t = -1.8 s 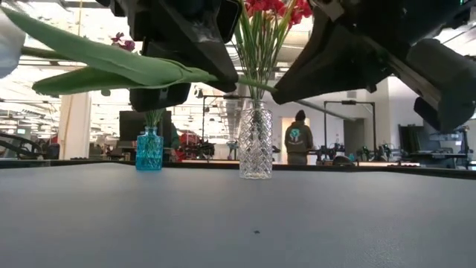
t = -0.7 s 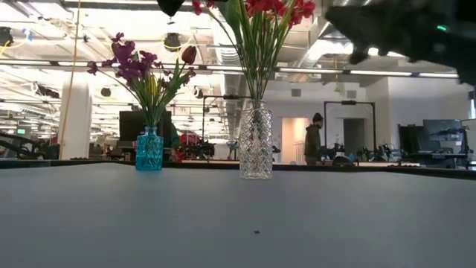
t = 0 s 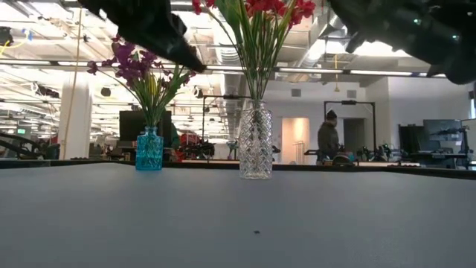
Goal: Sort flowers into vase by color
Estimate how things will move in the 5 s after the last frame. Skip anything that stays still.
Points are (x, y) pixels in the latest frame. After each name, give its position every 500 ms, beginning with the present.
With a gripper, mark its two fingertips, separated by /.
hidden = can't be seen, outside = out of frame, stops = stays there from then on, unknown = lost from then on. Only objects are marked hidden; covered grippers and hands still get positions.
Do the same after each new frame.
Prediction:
white tulip with green stem: hidden (338, 7) (313, 18) (285, 15) (274, 15) (269, 15) (264, 10) (260, 15) (260, 15) (260, 16) (259, 20)
robot's left gripper: (204, 69)/(202, 67) (200, 110)/(197, 110) (222, 114)/(222, 114) (227, 119)/(229, 120) (234, 112)/(236, 111) (233, 114)/(235, 113) (234, 112)/(236, 112) (239, 103)/(241, 102) (241, 106)/(243, 104) (242, 101)/(246, 98) (241, 102)/(246, 99)
robot's right gripper: outside (332, 38)/(332, 38) (307, 69)/(307, 69) (280, 58)/(280, 59) (269, 55)/(269, 55) (263, 54)/(263, 54) (260, 47)/(260, 47) (255, 54)/(255, 54) (254, 55)/(255, 55) (254, 57)/(254, 57) (251, 62)/(251, 62)

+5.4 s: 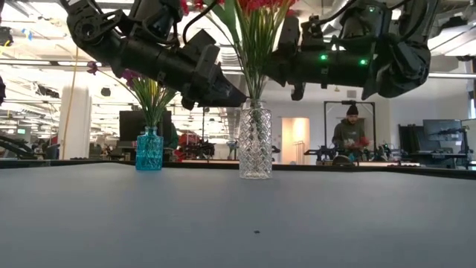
white tulip with green stem: (258, 22) (257, 24) (262, 24) (268, 24) (267, 31) (264, 40) (266, 43) (270, 45) (292, 46) (286, 47) (284, 47)
clear patterned glass vase: (255, 140) (255, 140) (261, 140) (269, 140) (272, 140) (272, 140) (272, 140) (273, 141) (283, 140) stops
bunch of red flowers: (254, 51) (254, 51) (263, 51) (272, 50) (269, 49) (264, 49) (264, 51) (266, 54) (294, 52) (286, 53) (284, 53)
robot's left gripper: (240, 103)/(246, 100) (240, 105)/(245, 102) (240, 107)/(245, 103) (239, 110)/(243, 106) stops
robot's right gripper: (249, 63)/(249, 63) (247, 65)/(247, 65) (246, 71)/(246, 71) (265, 68)/(265, 68) (263, 77)/(263, 77) (264, 91)/(264, 91) (264, 94)/(264, 95) (266, 101)/(267, 104) (285, 98)/(287, 105) (280, 101)/(282, 109) (278, 99)/(279, 107)

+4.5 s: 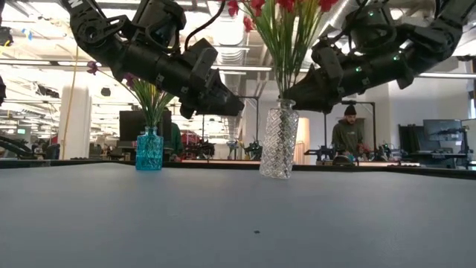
white tulip with green stem: (286, 47) (284, 47) (282, 47) (280, 48) (280, 48) (280, 48) (280, 48) (278, 49) (263, 52) (260, 54) (256, 55)
clear patterned glass vase: (280, 141) (280, 141) (279, 141) (279, 141) (279, 141) (279, 141) (278, 141) (278, 141) (269, 141) (266, 141) (260, 141)
bunch of red flowers: (286, 53) (284, 53) (283, 54) (282, 54) (282, 56) (281, 56) (281, 56) (279, 56) (260, 56) (260, 57) (256, 56)
robot's left gripper: (239, 112)/(243, 108) (239, 112)/(243, 107) (237, 116)/(242, 111) (242, 105)/(247, 99) (275, 103)/(281, 100) (272, 100)/(289, 96) (285, 117)/(304, 114) (283, 128)/(296, 126) (271, 133)/(283, 130) (264, 136)/(284, 132) (255, 124)/(269, 124)
robot's right gripper: (280, 101)/(282, 109) (278, 99)/(279, 107) (278, 104)/(280, 111) (280, 103)/(282, 109) (279, 104)/(282, 110) (279, 103)/(281, 109) (279, 103)/(281, 110) (279, 103)/(282, 110) (303, 102)/(303, 109) (315, 102)/(313, 109) (316, 102)/(314, 110)

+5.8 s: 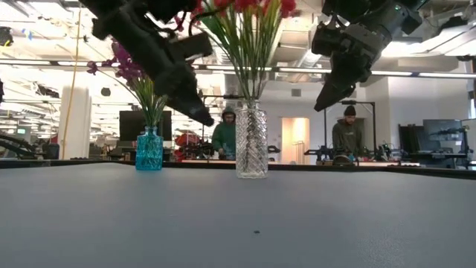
robot's left gripper: (211, 119)/(214, 125) (171, 53)/(150, 37) (139, 43)/(121, 20) (115, 57)/(109, 50) (114, 59)/(114, 59) (115, 64)/(115, 64) stops
robot's right gripper: (319, 102)/(317, 110) (323, 102)/(320, 110) (349, 86)/(345, 91) (358, 94)/(358, 94) (357, 100)/(357, 100) (351, 100)/(351, 101) (349, 102)/(348, 103) stops

